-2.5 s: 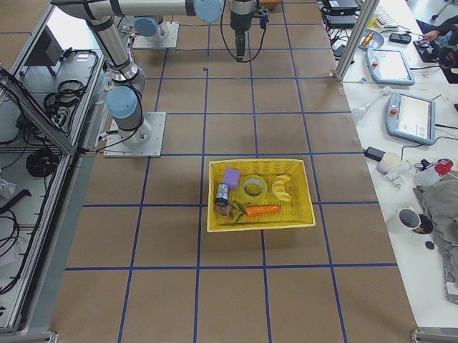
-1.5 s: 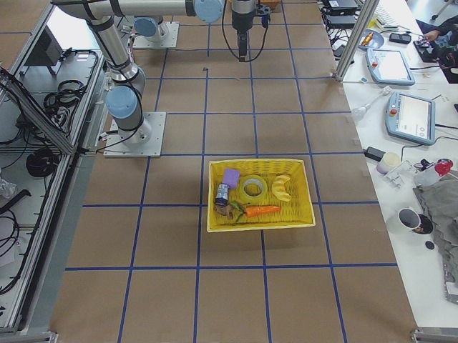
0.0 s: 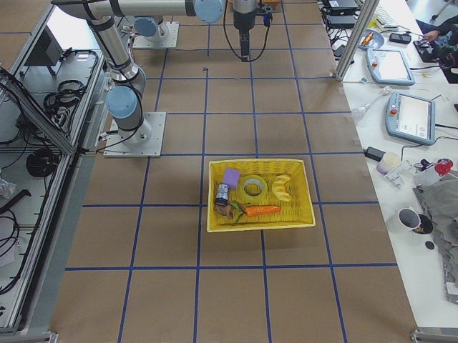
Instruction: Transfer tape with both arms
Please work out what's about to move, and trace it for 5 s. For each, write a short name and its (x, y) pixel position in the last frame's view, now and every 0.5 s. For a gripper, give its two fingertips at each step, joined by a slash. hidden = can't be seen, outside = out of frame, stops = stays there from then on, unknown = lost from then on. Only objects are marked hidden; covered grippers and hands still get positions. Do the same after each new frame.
yellow tape roll: (253, 189) (253, 189) (253, 189) (253, 189) (253, 189) (254, 189) (255, 188) (256, 186) (264, 150) (271, 110) (270, 87)
robot's right gripper: (244, 47)/(245, 61) (246, 50)/(246, 64) (257, 82)/(252, 97) (267, 146)/(259, 163) (267, 165)/(259, 182) (262, 172)/(254, 188) (258, 178)/(252, 190) (259, 179)/(257, 183) (269, 144)/(267, 148) (276, 94)/(275, 97) (276, 78)/(274, 81)

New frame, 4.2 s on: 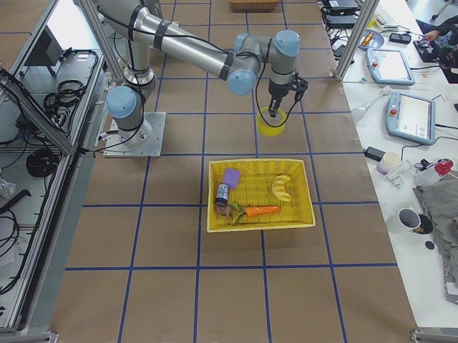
yellow tape roll: (271, 121) (270, 98) (269, 82) (267, 79) (266, 75) stops
robot's left gripper: outside outside outside outside outside outside outside outside outside outside outside/(261, 4)
robot's right gripper: (275, 116)/(273, 119) (276, 83)/(274, 86) (275, 73)/(273, 75) (273, 70)/(270, 72) (272, 68)/(269, 71) (274, 57)/(265, 66) (276, 61)/(268, 73) (256, 66)/(253, 80) (245, 66)/(243, 79) (245, 59)/(244, 72) (250, 51)/(248, 65)

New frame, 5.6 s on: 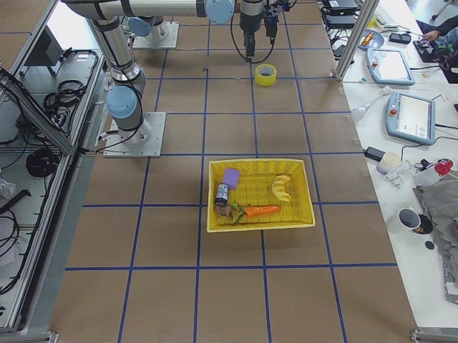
yellow tape roll: (266, 75) (266, 75) (266, 75) (269, 53) (274, 26) hidden hidden hidden hidden hidden hidden
robot's left gripper: (270, 40)/(273, 47) (268, 60)/(271, 69) (265, 68)/(266, 73) (268, 58)/(268, 60) (272, 22)/(272, 24) outside outside outside outside outside outside
robot's right gripper: (247, 47)/(248, 61) (245, 50)/(247, 64) (243, 55)/(245, 69) stops

